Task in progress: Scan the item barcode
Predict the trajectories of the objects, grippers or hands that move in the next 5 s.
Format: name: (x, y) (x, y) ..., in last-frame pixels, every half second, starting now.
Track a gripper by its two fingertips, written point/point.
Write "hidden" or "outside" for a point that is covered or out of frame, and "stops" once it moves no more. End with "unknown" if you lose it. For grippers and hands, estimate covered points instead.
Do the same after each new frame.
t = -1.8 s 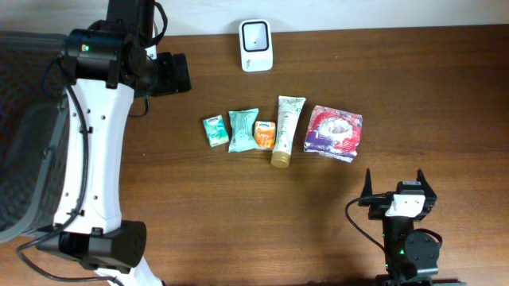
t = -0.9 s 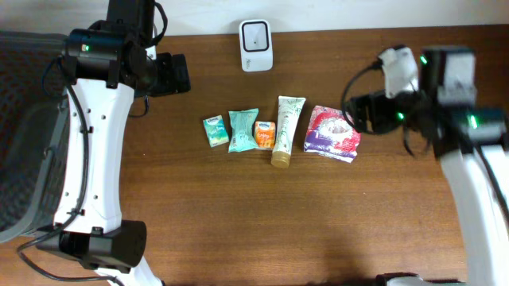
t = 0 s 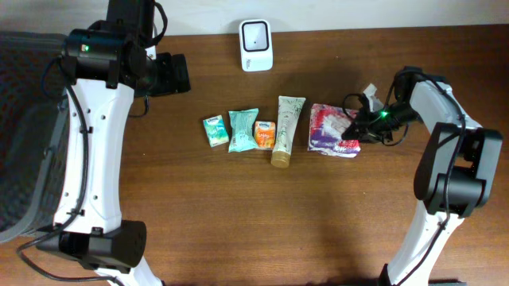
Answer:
purple and red soft pack: (334, 130) (379, 126) (353, 130) (327, 134) (322, 128) (312, 96) (277, 80) (304, 102) (331, 125) (341, 134) (314, 101)
right gripper: (342, 137)/(345, 132) (367, 129)/(382, 130) (361, 119)/(383, 124) (354, 109)/(385, 117) (330, 119)/(335, 124) (322, 90)/(325, 94) (289, 72)/(294, 76) (316, 82)/(334, 86) (344, 91)/(374, 97) (347, 120)/(363, 125) (317, 105)/(321, 110)

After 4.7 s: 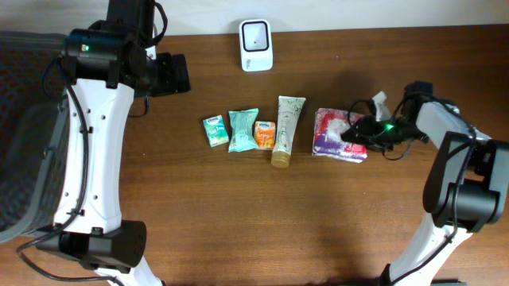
purple and red soft pack: (340, 135) (297, 79) (254, 23) (336, 54) (418, 84) (483, 109) stops
white tube with gold cap: (286, 131) (286, 131) (286, 131) (286, 131) (286, 131) (286, 131) (287, 132) (297, 131) (306, 131) (319, 130) (326, 129)
right gripper: (341, 137)/(346, 141) (300, 84)/(304, 89) (259, 32)/(262, 37) (338, 44)/(348, 56) (416, 56)/(434, 74) (453, 74)/(477, 94) (325, 116)/(349, 121) (274, 136)/(299, 133) (278, 145)/(301, 148) (310, 134)/(325, 140) (314, 125)/(333, 129)

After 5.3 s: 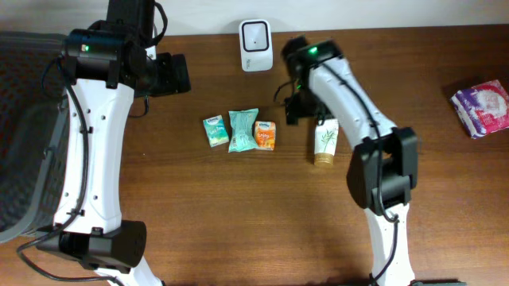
white tube with gold cap: (326, 130) (325, 130) (304, 92) (274, 59) (285, 66) (324, 92) (329, 117) (323, 121) (318, 76) (289, 40) (276, 27)
right gripper: (291, 122)/(324, 118) (312, 131)/(336, 130) (295, 97)/(303, 98) (264, 69)/(267, 72) (276, 74)/(284, 76) (317, 95)/(334, 94) (306, 108)/(333, 105) (304, 113)/(332, 111) (311, 79)/(329, 78) (284, 51)/(297, 50) (269, 41)/(283, 41)

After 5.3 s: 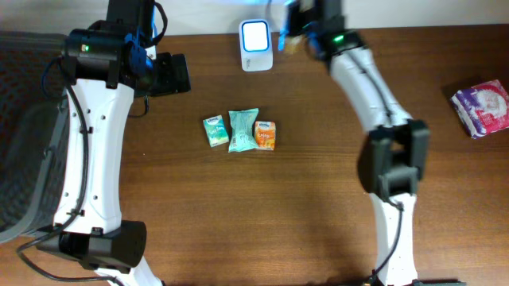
white tube with gold cap: (294, 17) (498, 106) (492, 134) (490, 145) stops
small orange packet: (265, 135) (265, 135) (265, 135) (265, 135) (265, 135) (272, 137) (285, 141) (289, 134) (297, 128) (305, 131) (298, 124)
right gripper: (286, 29)/(301, 29) (503, 107)/(501, 98) (498, 130)/(492, 118) (407, 106)/(424, 107) (296, 112)/(320, 119) (265, 132)/(285, 134) (272, 135)/(296, 131) (280, 138)/(295, 136) (302, 123)/(310, 128) (314, 124)/(327, 133) (296, 118)/(305, 124)

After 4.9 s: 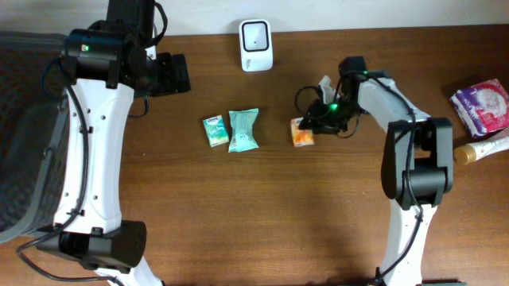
small orange packet: (302, 132) (280, 92) (278, 71) (276, 70) hidden hidden hidden (412, 98) (453, 116) (453, 133) (453, 133)
right gripper: (299, 126)/(310, 132) (282, 89)/(285, 92) (279, 68)/(282, 71) (278, 67)/(280, 70) (272, 41)/(278, 44) (262, 46)/(269, 49) (270, 34)/(276, 37) (413, 93)/(421, 98) (453, 109)/(461, 114) (453, 97)/(469, 118) (306, 81)/(340, 91)

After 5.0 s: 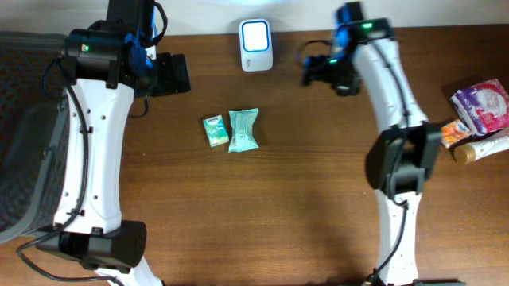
teal wipes pouch: (243, 130) (243, 130) (241, 132) (249, 109) (255, 87) (260, 67) (265, 47) (295, 73) (323, 107) (314, 119) (306, 130)
right gripper: (306, 81)/(340, 91) (264, 100)/(294, 109) (235, 119)/(253, 125) (246, 100)/(253, 102) (253, 78)/(258, 80) (258, 58)/(263, 60) (264, 37)/(267, 41) (289, 65)/(296, 66) (312, 99)/(324, 97) (306, 110)/(324, 108) (301, 118)/(324, 116)

